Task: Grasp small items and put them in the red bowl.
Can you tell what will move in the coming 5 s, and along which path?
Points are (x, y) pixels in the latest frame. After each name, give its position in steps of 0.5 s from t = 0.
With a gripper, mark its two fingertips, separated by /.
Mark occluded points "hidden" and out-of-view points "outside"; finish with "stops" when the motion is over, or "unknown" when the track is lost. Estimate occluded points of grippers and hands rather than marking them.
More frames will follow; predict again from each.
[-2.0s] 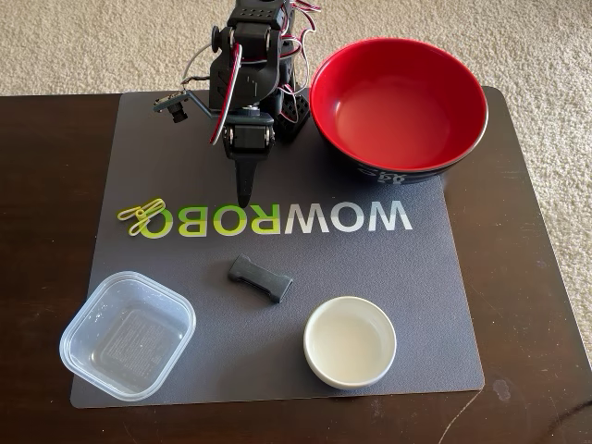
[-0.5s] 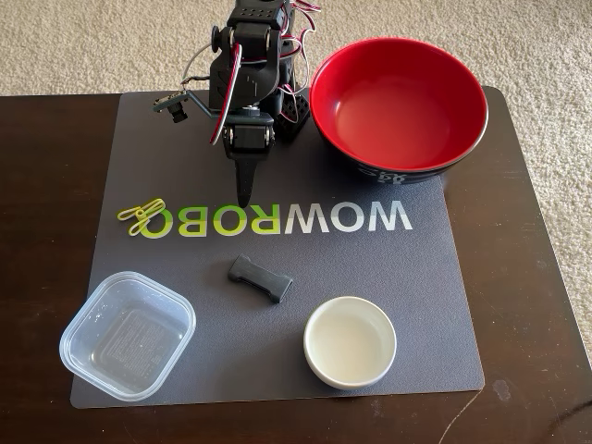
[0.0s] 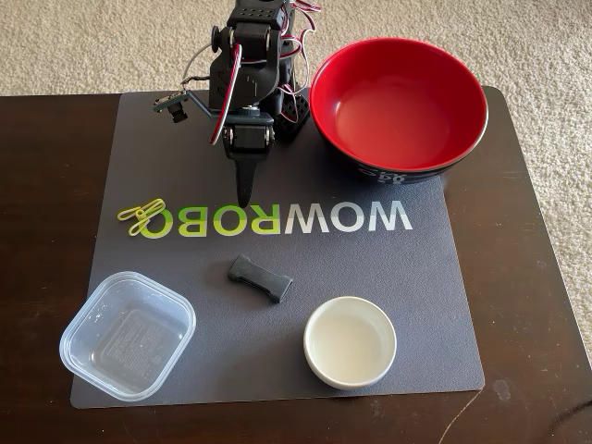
small white bowl: (350, 342) (350, 342) (350, 342) (350, 342) (350, 342) (359, 340) (367, 338) (369, 336) (381, 298) (403, 211) (392, 150)
black robot gripper: (243, 207)/(242, 203) (243, 207)/(242, 203) (245, 208)/(244, 203) (249, 225)/(235, 213) (281, 265)/(252, 236) (303, 326)/(273, 289) (331, 327)/(300, 297) (342, 316)/(321, 301) (354, 275)/(345, 270) (386, 196)/(370, 193) (404, 153)/(362, 158)

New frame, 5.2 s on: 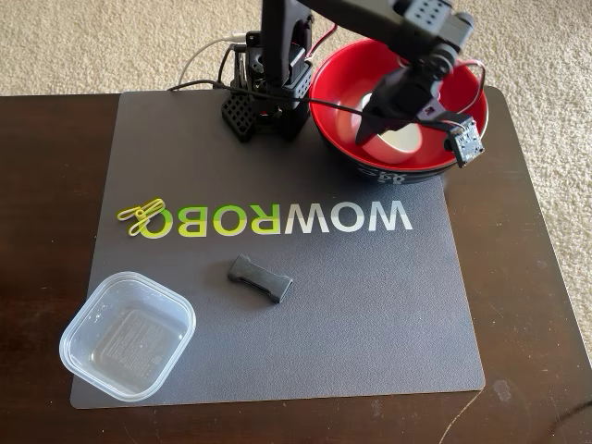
small white bowl: (388, 126) (385, 126) (386, 126) (386, 126) (386, 126) (386, 126) (386, 126) (386, 123) (388, 114) (391, 111) (391, 111)
dark grey plastic block: (261, 278) (261, 278) (261, 278) (261, 278) (261, 275) (264, 264) (341, 182) (394, 120) (369, 128) (376, 122) (376, 122)
black robot gripper: (411, 136)/(358, 144) (418, 150)/(353, 154) (364, 203)/(310, 192) (253, 275)/(246, 240) (246, 292)/(244, 255) (253, 276)/(252, 254) (342, 189)/(332, 183) (404, 124)/(387, 131) (392, 133)/(368, 144) (360, 164)/(337, 171) (130, 315)/(140, 275)

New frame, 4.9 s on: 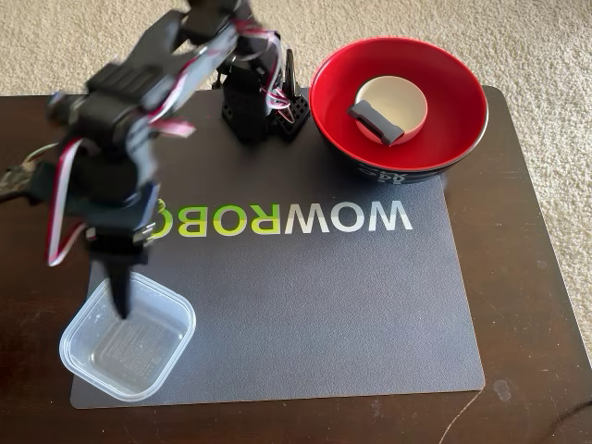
dark grey plastic block: (376, 122) (376, 122) (376, 122) (374, 120) (371, 115) (367, 110) stops
clear plastic container: (128, 336) (166, 328) (204, 321) (320, 201) (410, 114) (416, 114) stops
yellow wire clip: (142, 216) (142, 216) (142, 216) (142, 216) (142, 216) (142, 216) (142, 216) (142, 216) (138, 213) (144, 201) (240, 176)
black robot gripper: (124, 319)/(135, 276) (154, 297)/(159, 271) (183, 276)/(183, 265) (296, 181)/(279, 183) (402, 111)/(353, 126) (314, 153)/(276, 155) (148, 214)/(160, 191) (142, 236)/(144, 205) (154, 218)/(143, 200) (164, 192)/(154, 183) (260, 151)/(243, 152)

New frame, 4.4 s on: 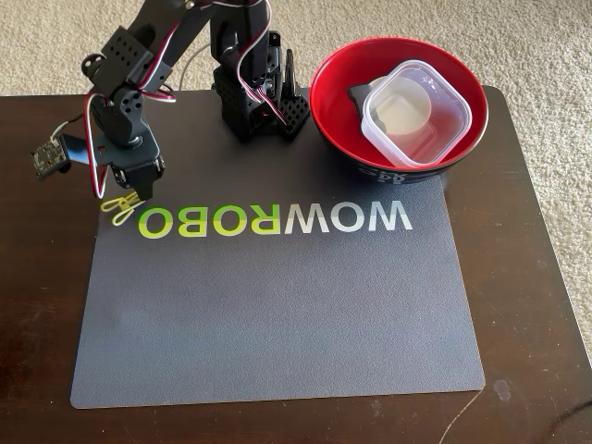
yellow wire clip: (125, 205) (221, 181) (317, 157) (413, 133) (399, 146) stops
black robot gripper: (144, 201)/(136, 190) (241, 159)/(225, 158) (337, 117)/(314, 126) (434, 76)/(402, 94) (424, 168)/(377, 172) (253, 195)/(250, 189) (260, 210)/(257, 204) (244, 216)/(242, 210) (238, 209)/(238, 203) stops

